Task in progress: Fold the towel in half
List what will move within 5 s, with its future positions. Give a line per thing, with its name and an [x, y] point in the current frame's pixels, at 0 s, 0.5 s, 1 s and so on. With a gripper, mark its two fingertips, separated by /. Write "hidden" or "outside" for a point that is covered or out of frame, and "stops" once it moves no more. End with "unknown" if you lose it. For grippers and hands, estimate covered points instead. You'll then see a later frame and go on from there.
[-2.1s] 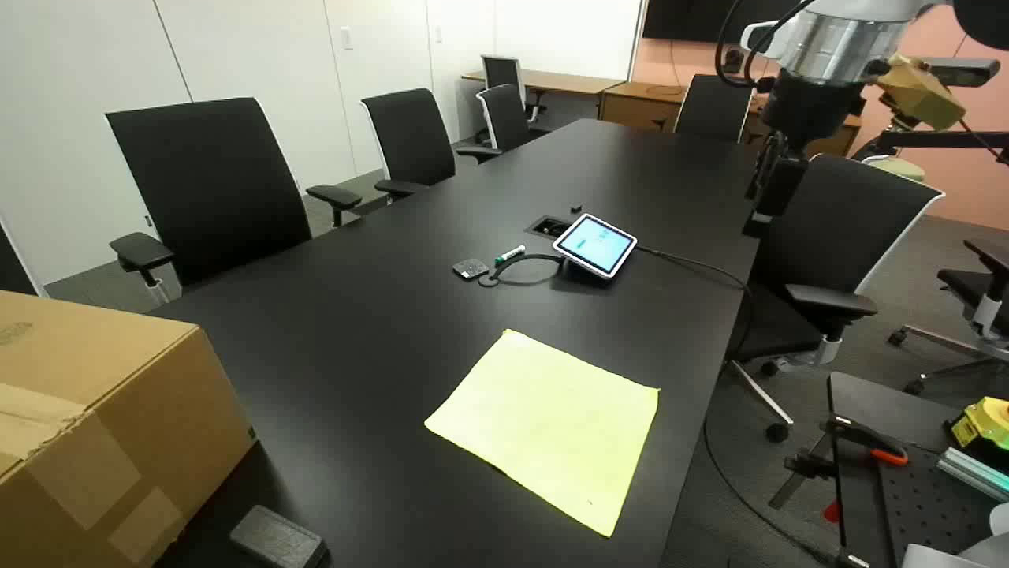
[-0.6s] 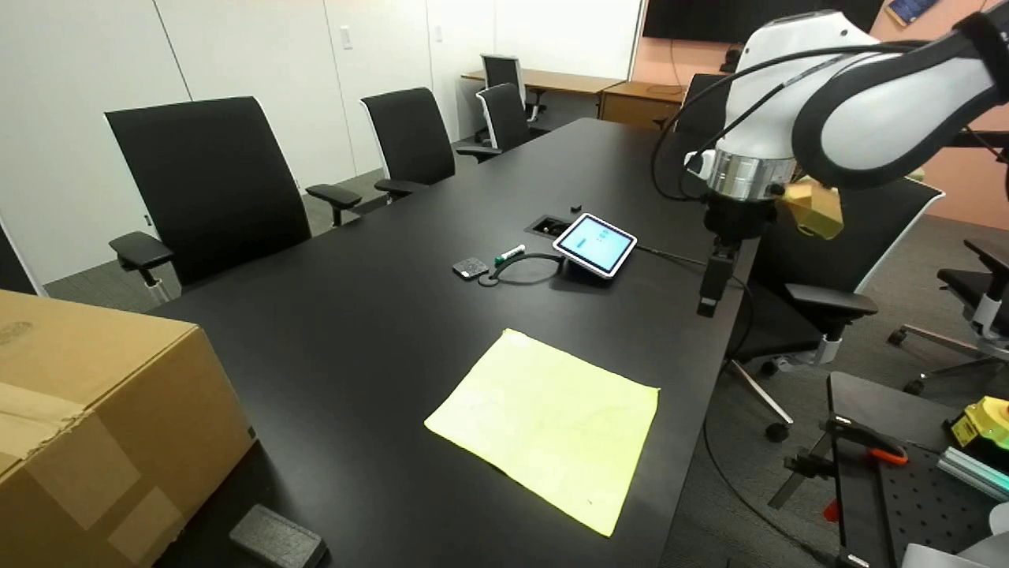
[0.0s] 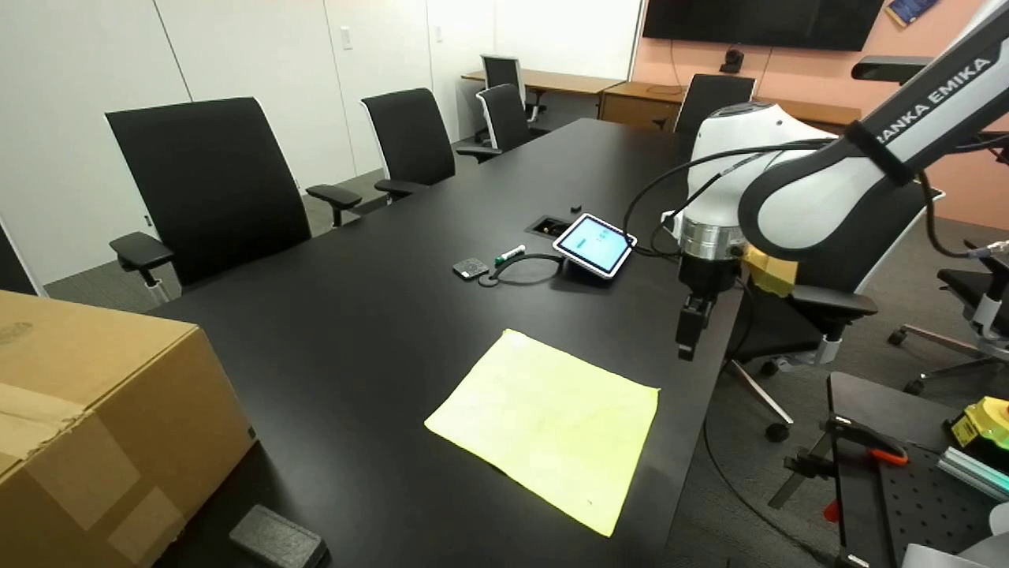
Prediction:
gripper: [698, 327]/[684, 358] [684, 354]/[667, 384] [675, 376]/[654, 403] [668, 386]/[644, 409] [666, 397]/[640, 420] [671, 390]/[641, 407] [661, 381]/[629, 397] [653, 378]/[621, 394] [656, 384]/[624, 400] [650, 389]/[632, 398] [647, 395]/[638, 400]

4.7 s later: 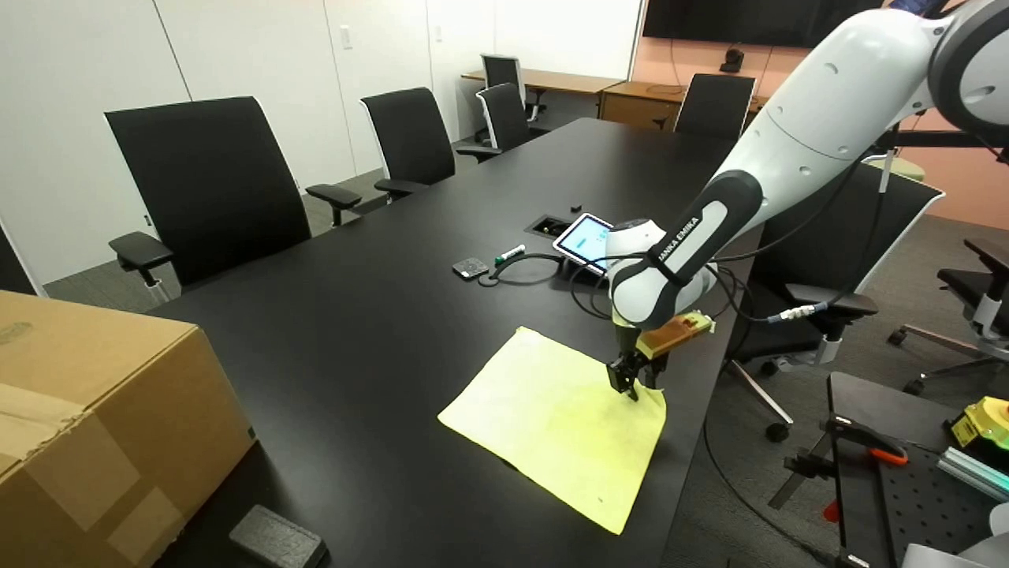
yellow towel: [561, 423] [563, 424] [563, 424] [558, 417] [546, 404] [542, 404] [539, 404] [533, 399] stops
gripper: [651, 391]/[634, 400] [644, 397]/[641, 399] [640, 387]/[638, 389] [612, 351]/[610, 352] [573, 321]/[571, 322] [566, 338]/[564, 340] [574, 343]/[572, 345] [551, 327]/[549, 327] [544, 322]/[530, 326] [556, 301]/[522, 314] [571, 274]/[544, 295]

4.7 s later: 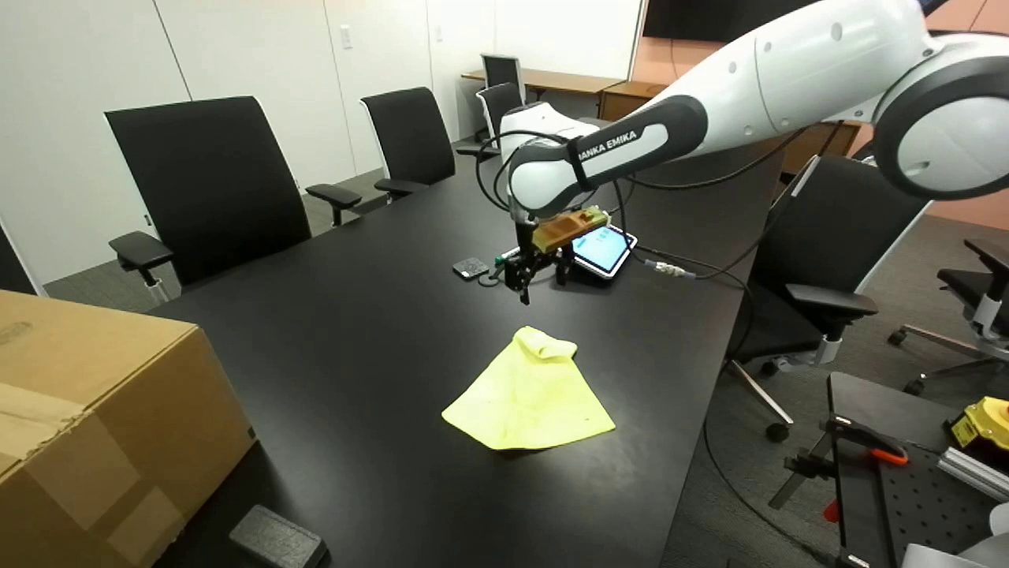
gripper: [562, 284]/[529, 301] [582, 275]/[562, 300] [611, 302]/[612, 334] [637, 338]/[659, 375] [617, 364]/[646, 406] [587, 394]/[621, 433] [590, 393]/[626, 424] [587, 393]/[624, 419] [589, 401]/[629, 423] [587, 399]/[626, 420] [578, 404]/[618, 425]

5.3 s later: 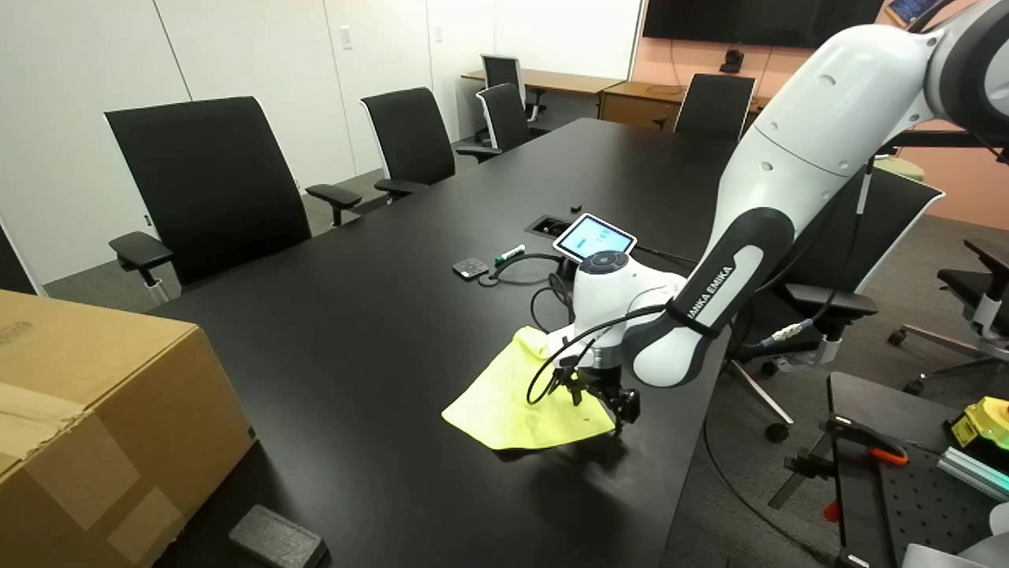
gripper: [577, 405]/[617, 426] [581, 413]/[611, 430] [592, 421]/[600, 425] [595, 406]/[599, 408] [576, 378]/[579, 380] [538, 377]/[540, 379] [508, 381]/[509, 383] [496, 364]/[499, 380] [481, 324]/[480, 361] [524, 291]/[523, 328] [580, 249]/[578, 284]

